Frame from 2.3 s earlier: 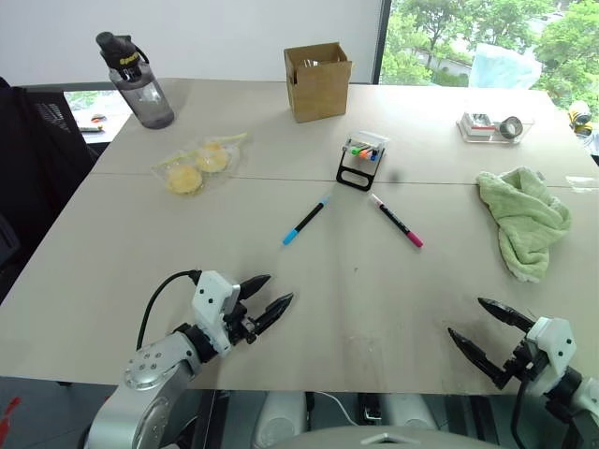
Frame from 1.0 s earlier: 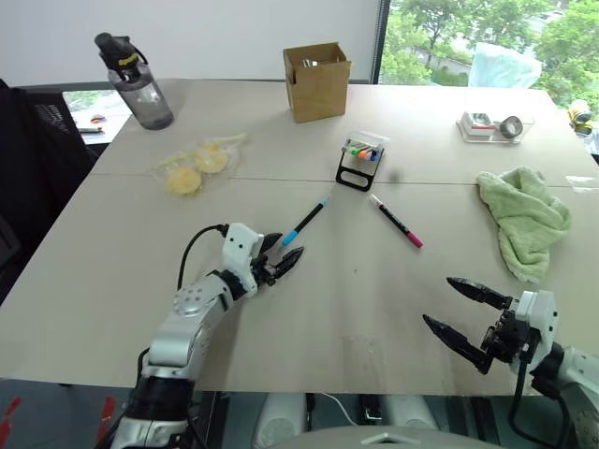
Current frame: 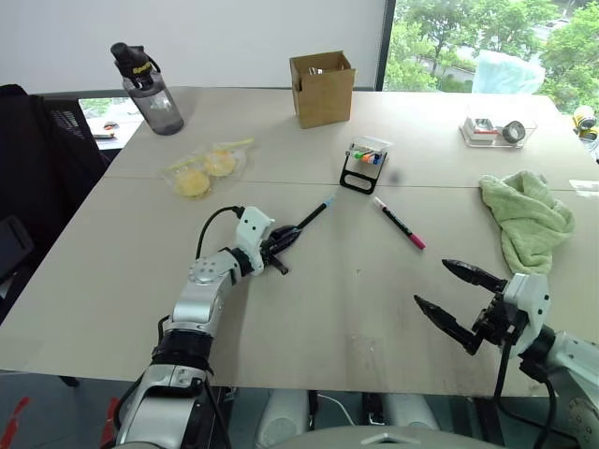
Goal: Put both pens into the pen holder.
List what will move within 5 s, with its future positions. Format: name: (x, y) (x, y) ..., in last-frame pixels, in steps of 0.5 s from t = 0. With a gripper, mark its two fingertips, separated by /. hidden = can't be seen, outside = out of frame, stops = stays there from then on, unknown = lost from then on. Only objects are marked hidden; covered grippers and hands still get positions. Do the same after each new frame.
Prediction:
black pen with blue cap: (311, 218) (344, 220) (369, 227) (375, 226) (359, 170) (358, 152) (360, 151) stops
black pen with pink cap: (397, 221) (397, 221) (397, 221) (397, 221) (397, 221) (397, 221) (397, 221) (397, 221) (397, 221) (387, 217) (371, 210)
left gripper: (299, 226)/(301, 230) (325, 235)/(328, 239) (344, 244)/(347, 249) (339, 239)/(350, 256) (292, 204)/(316, 224) (268, 183)/(298, 201) (264, 176)/(294, 194) (270, 197)/(299, 216) (280, 224)/(305, 244) (292, 223)/(310, 239) (301, 198)/(308, 204)
right gripper: (414, 296)/(442, 260) (385, 251)/(407, 237) (372, 220)/(383, 217) (375, 209)/(379, 207) (348, 165)/(352, 157) (337, 151)/(340, 146) (341, 150)/(343, 141) (364, 188)/(376, 173) (393, 236)/(418, 214) (397, 246)/(416, 233) (390, 244)/(398, 236)

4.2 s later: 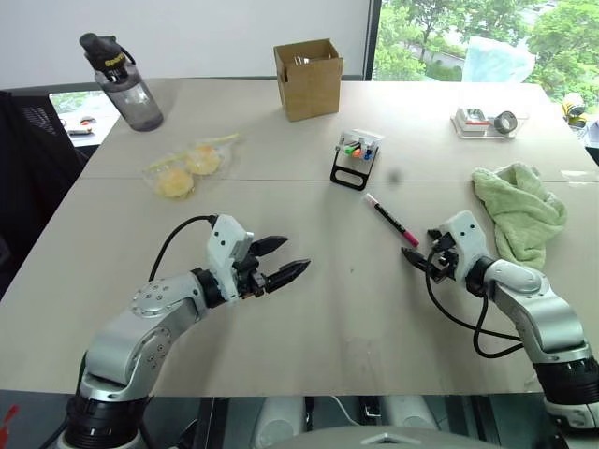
black pen with pink cap: (397, 221) (380, 214) (364, 208) (349, 217) (356, 231) (366, 248) (364, 254) (362, 255) (361, 244) (366, 214) (364, 163)
left gripper: (287, 239)/(311, 260) (296, 213)/(309, 225) (304, 188)/(307, 190) (333, 188)/(334, 193) (352, 205)/(352, 211) (377, 225)/(378, 233) (380, 231)/(381, 236) (379, 226)/(381, 236) (364, 211)/(372, 240) (327, 212)/(346, 237) (294, 189)/(318, 210)
right gripper: (402, 248)/(427, 231) (395, 246)/(409, 234) (387, 243)/(391, 238) (376, 254)/(381, 246) (359, 256)/(370, 239) (340, 258)/(357, 229) (345, 263)/(350, 241) (346, 252)/(348, 244) (346, 244)/(348, 237) (349, 213)/(354, 206) (347, 160)/(353, 151)

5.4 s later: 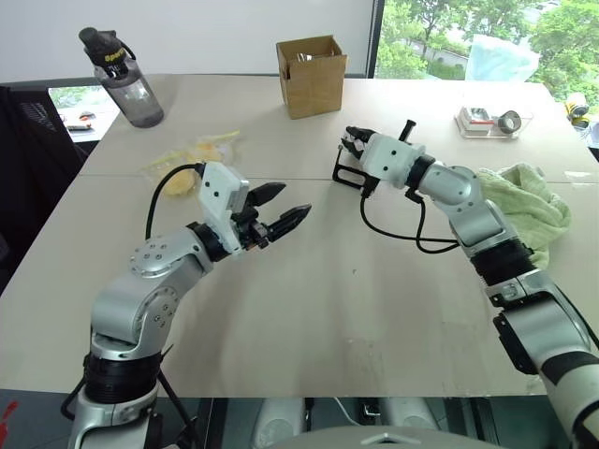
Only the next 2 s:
left gripper: (285, 184)/(312, 205) (275, 177)/(302, 197) (272, 174)/(299, 195) (268, 207)/(294, 226) (262, 253)/(286, 270)
right gripper: (342, 140)/(346, 129) (339, 146)/(348, 128) (337, 152)/(354, 117) (362, 191)/(387, 154) (401, 246)/(428, 217)

